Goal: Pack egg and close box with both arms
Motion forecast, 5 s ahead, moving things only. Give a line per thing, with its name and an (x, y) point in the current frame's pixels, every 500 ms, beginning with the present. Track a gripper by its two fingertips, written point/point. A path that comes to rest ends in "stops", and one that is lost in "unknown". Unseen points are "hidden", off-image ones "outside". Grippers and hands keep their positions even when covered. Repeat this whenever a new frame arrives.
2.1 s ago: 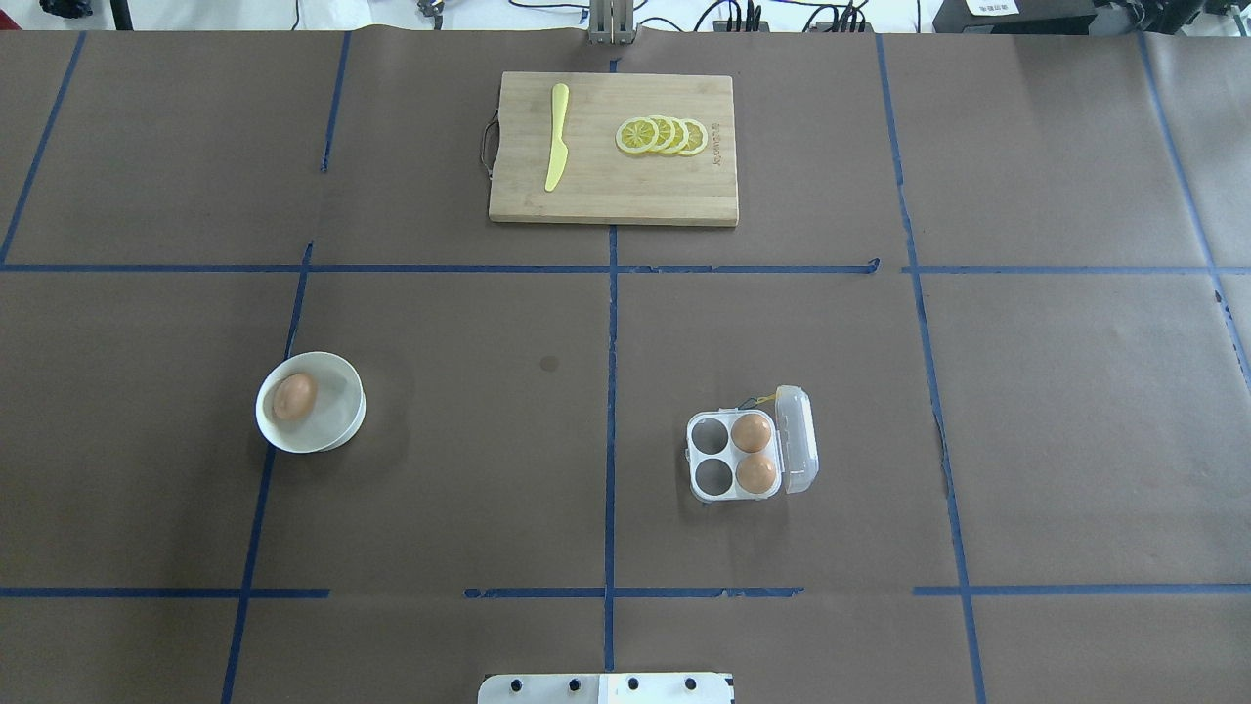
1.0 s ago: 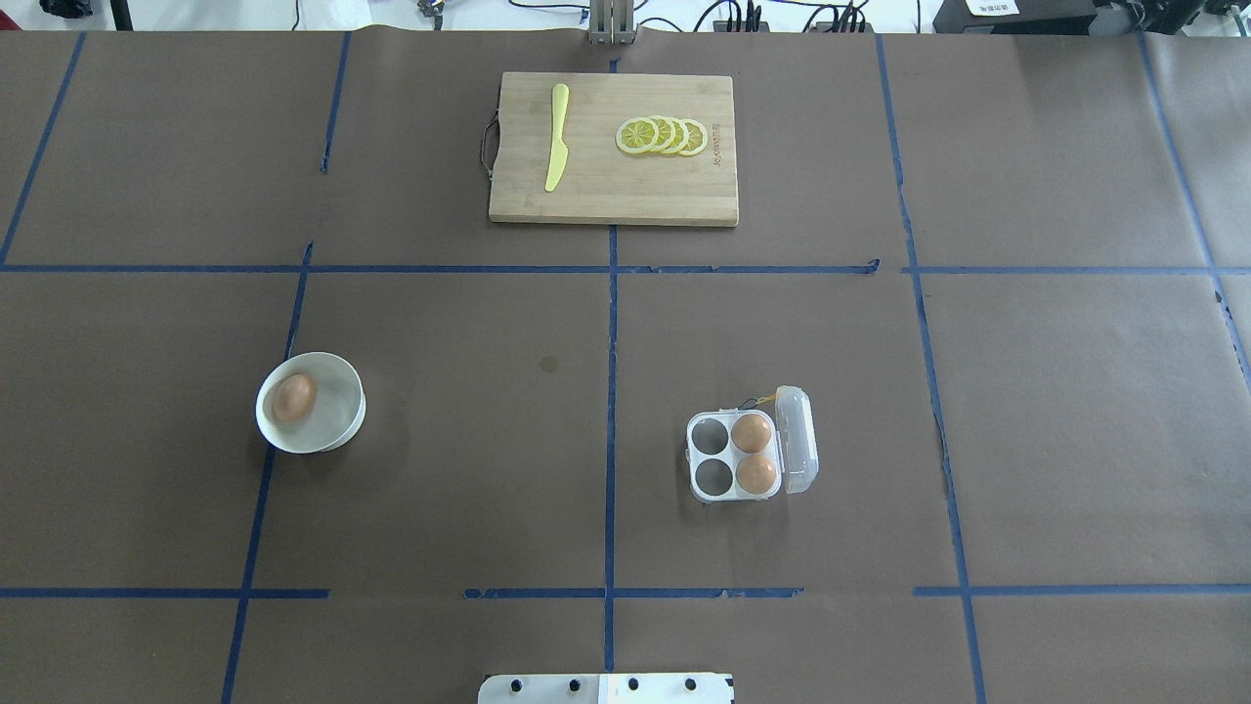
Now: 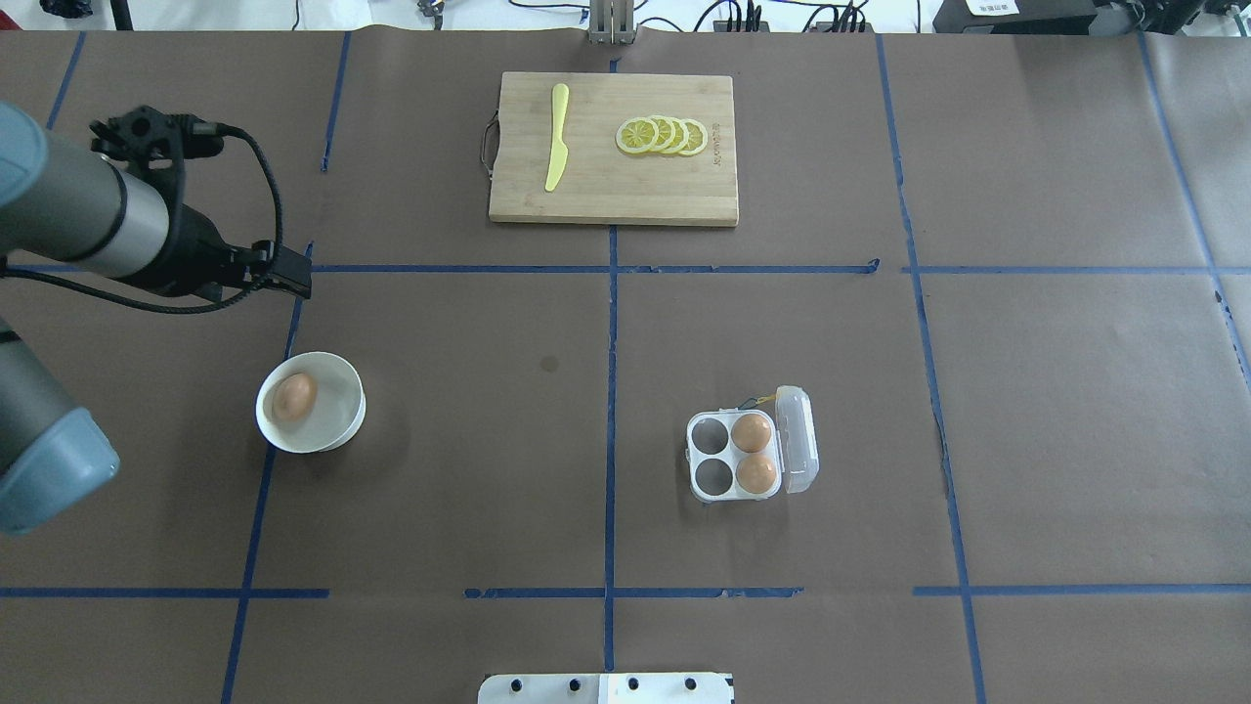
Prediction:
robot's left gripper: (223, 290)/(305, 290) (271, 365)/(347, 359) (266, 377)/(339, 371) (265, 389)/(336, 385) (271, 399)/(337, 395) (259, 405)/(323, 402) (269, 405)/(332, 402) (273, 405)/(336, 402) (280, 404)/(342, 402) (290, 401)/(348, 399) (292, 401)/(347, 399)

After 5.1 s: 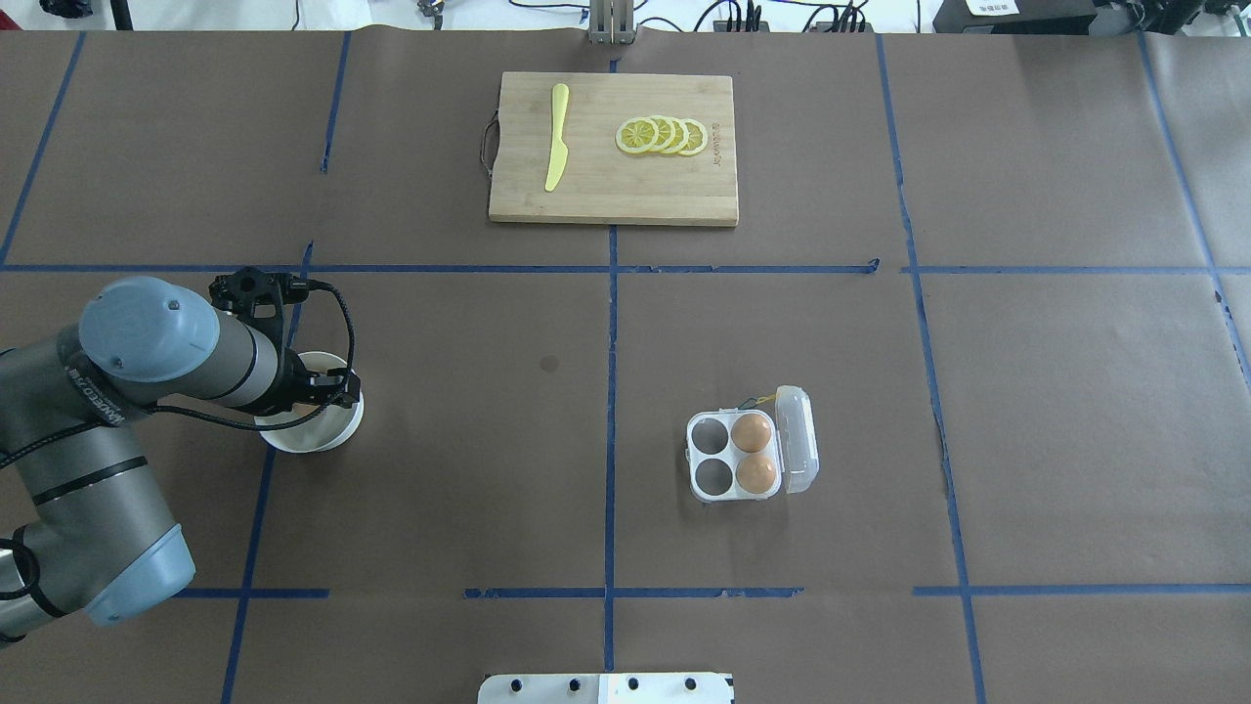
brown egg: (313, 387) (315, 385) (318, 384) (315, 378) (303, 372) (351, 340) (483, 300) (632, 351) (698, 401) (719, 431) (718, 449)
robot's left gripper: (292, 401)/(347, 399) (294, 402)/(343, 400) (299, 401)/(338, 400) (299, 395)/(336, 394) (288, 393)/(326, 391) (306, 381)/(347, 379) (476, 312)/(515, 312) (626, 367)/(662, 372) (699, 421)/(736, 428) (705, 442)/(742, 450) (702, 444)/(752, 455)

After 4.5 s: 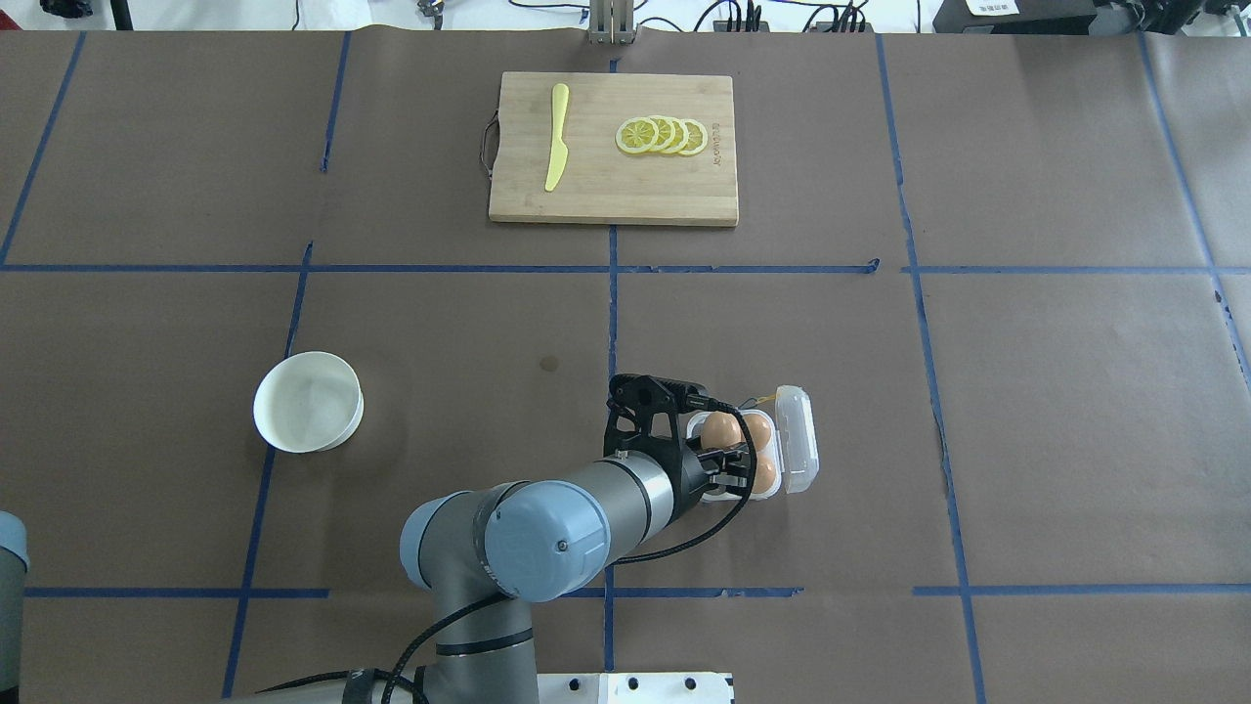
brown egg: (719, 432) (718, 450) (716, 467) stops
robot's left gripper: (705, 443)/(742, 450) (701, 444)/(752, 455) (689, 422)/(763, 434) (646, 373)/(721, 383) (548, 321)/(626, 337) (392, 224)/(474, 239) (190, 126)/(280, 154) (55, 54)/(151, 99) (7, 48)/(102, 101) outside/(92, 117) outside
robot's right gripper: outside outside outside outside (1160, 247)/(1224, 262) (1000, 334)/(1044, 345) (932, 405)/(932, 405) (855, 444)/(855, 444) (743, 439)/(743, 439) (653, 427)/(654, 427) (681, 345)/(739, 356)

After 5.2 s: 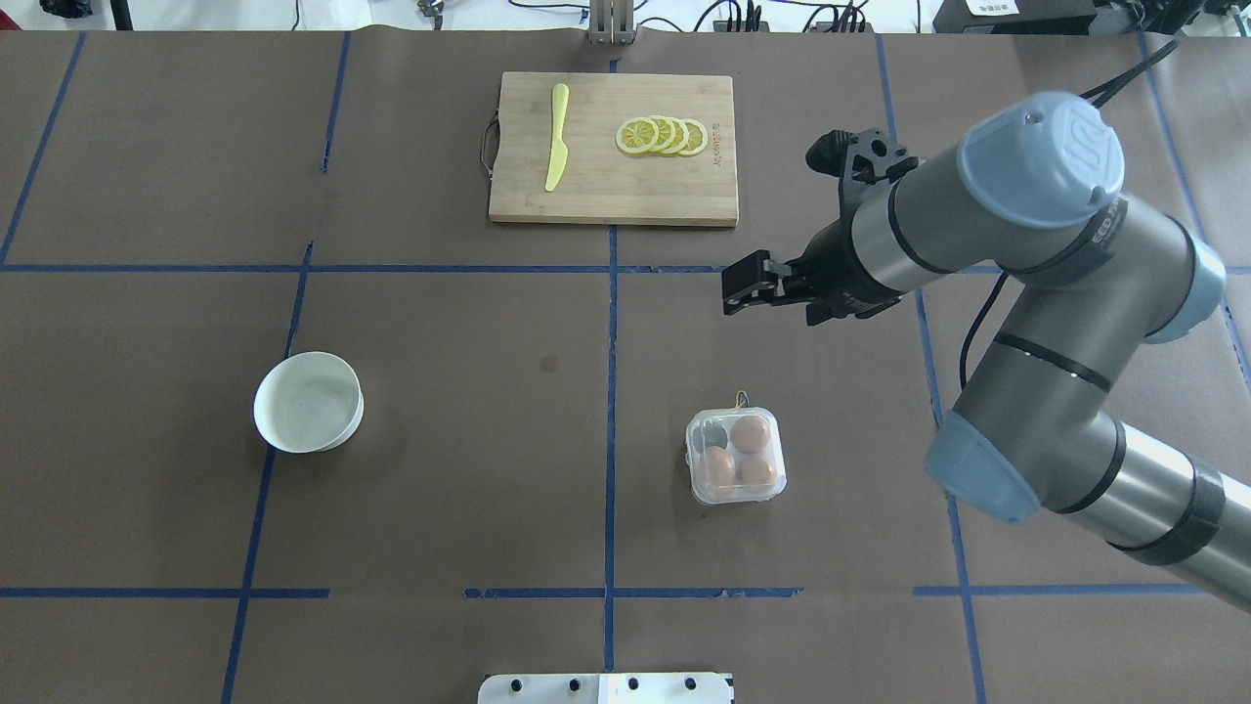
robot's right gripper: (739, 305)/(811, 313) (980, 235)/(1056, 218) outside outside outside outside outside outside outside stops

